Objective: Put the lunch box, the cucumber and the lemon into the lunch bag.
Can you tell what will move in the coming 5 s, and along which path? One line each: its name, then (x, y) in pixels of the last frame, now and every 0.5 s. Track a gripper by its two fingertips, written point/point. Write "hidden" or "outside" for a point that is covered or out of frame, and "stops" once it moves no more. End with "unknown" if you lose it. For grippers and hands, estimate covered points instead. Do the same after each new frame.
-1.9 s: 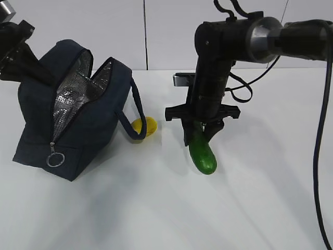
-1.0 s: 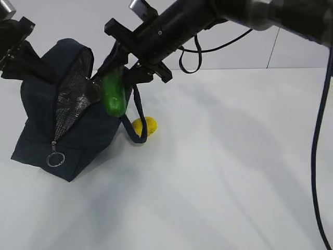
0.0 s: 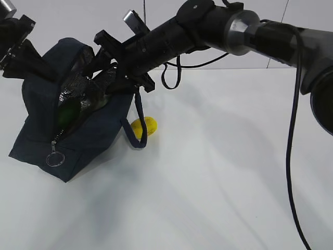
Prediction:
navy lunch bag: (71, 111) (60, 112) (48, 117) stops
robot's left gripper: (55, 80)/(55, 80) (38, 84)/(38, 83) (21, 98)/(22, 97) (19, 98)/(19, 97) (18, 99)/(18, 98) (17, 99)/(18, 98) (17, 99)/(17, 99) (15, 100)/(16, 100) (12, 103)/(13, 102) (11, 103)/(11, 103) (8, 105)/(9, 104)
robot's right gripper: (83, 75)/(102, 90) (74, 57)/(95, 73) (109, 74)/(131, 77) (137, 76)/(159, 82) (146, 76)/(169, 82) (128, 80)/(151, 91) (138, 93)/(158, 105) (143, 104)/(161, 117) (142, 107)/(160, 120) (134, 112)/(150, 127) (132, 122)/(147, 136)

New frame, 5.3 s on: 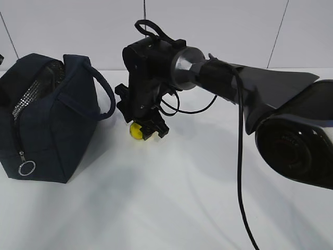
yellow lemon: (143, 128) (143, 128) (143, 128) (143, 128) (143, 129) (145, 129) (148, 125) (142, 113) (123, 87) (101, 53) (76, 53)
robot's left gripper: (7, 105)/(8, 105) (7, 105)/(7, 105) (7, 105)/(7, 104) (8, 104)/(8, 104) (8, 104)/(9, 103) (8, 103)/(9, 103) (8, 103)/(9, 103) (8, 103)/(9, 103) (9, 104)/(9, 104) (17, 100)/(17, 100) (27, 92)/(28, 92)
robot's right gripper: (132, 121)/(147, 135) (134, 120)/(148, 135) (133, 120)/(147, 135) (133, 122)/(147, 137) (135, 125)/(148, 140) (137, 126)/(148, 138) (143, 127)/(155, 135) (135, 110)/(151, 112) (132, 77)/(149, 76) (108, 48)/(129, 52) (53, 39)/(73, 51)

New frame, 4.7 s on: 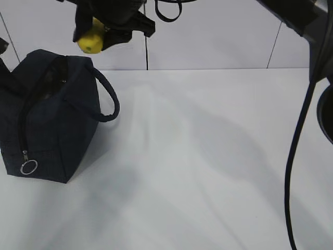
yellow lemon: (92, 37) (64, 65) (58, 77) (67, 79) (59, 96) hidden hidden hidden hidden hidden hidden
navy lunch bag: (49, 116) (50, 115) (52, 114) (54, 114) (55, 114) (54, 114) (51, 115) (51, 115) (51, 115) (51, 115) (69, 105)
robot's left gripper: (25, 94)/(25, 94) (31, 88)/(31, 88) (31, 87)/(32, 87) (31, 88)/(31, 88) (30, 88)/(31, 88) (30, 89)/(30, 89) (29, 90)/(29, 90) (29, 90)/(29, 90) (29, 90)/(29, 90) (29, 90)/(29, 90) (56, 87)/(56, 86)
robot's right gripper: (80, 35)/(101, 43) (47, 65)/(66, 77) (41, 70)/(59, 83) (52, 78)/(72, 91) (60, 72)/(81, 86) (54, 67)/(81, 84) (78, 51)/(103, 63) (78, 66)/(104, 76) (79, 84)/(104, 93) (87, 89)/(94, 91) (102, 82)/(102, 82)

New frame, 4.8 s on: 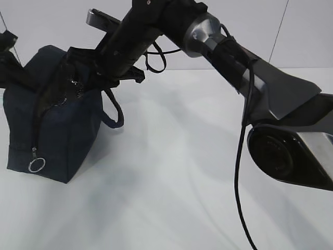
yellow lemon: hidden (86, 92) (112, 106) (134, 110) (155, 114) hidden hidden hidden hidden hidden hidden
navy lunch bag: (53, 114) (92, 92) (116, 103) (140, 109) (164, 115) (170, 116) (173, 117) (176, 118) stops
robot's left gripper: (39, 90)/(39, 89) (74, 76)/(74, 76) (104, 84)/(104, 84) (136, 81)/(136, 81) (144, 99)/(145, 98) (147, 104)/(157, 92) (135, 94)/(143, 81) (130, 59)/(139, 47) (77, 57)/(90, 53) (57, 34)/(70, 29) (57, 34)/(70, 29)
robot's right gripper: (91, 90)/(92, 90) (117, 56)/(117, 56) (146, 68)/(146, 68) (179, 60)/(180, 60) (193, 75)/(194, 75) (185, 73)/(208, 68) (191, 40)/(218, 35) (195, 24)/(223, 20) outside outside (291, 59)/(324, 47)

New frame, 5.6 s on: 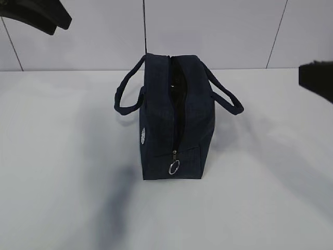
robot's left gripper: (59, 30)/(70, 26) (75, 30)/(85, 26) (67, 30)/(78, 28) (51, 20)/(63, 18) stops
robot's right gripper: (303, 81)/outside (314, 122)/outside (312, 119)/outside (306, 143)/outside (299, 153)/(327, 139) (276, 157)/(299, 145) (221, 187)/(236, 169) (193, 190)/(207, 175) (195, 187)/(210, 176) (191, 208)/(205, 197) (189, 198)/(205, 189)

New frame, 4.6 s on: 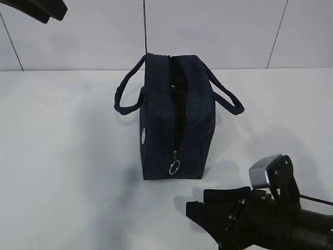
robot's right gripper: (190, 208)/(205, 197) (188, 194)/(203, 185) (180, 183)/(199, 171) (180, 188)/(198, 176) (180, 192)/(199, 180) (175, 182)/(193, 169) (174, 181)/(192, 166) (172, 176)/(190, 159) (176, 171)/(195, 155) (170, 174)/(189, 158) (168, 181)/(185, 163)

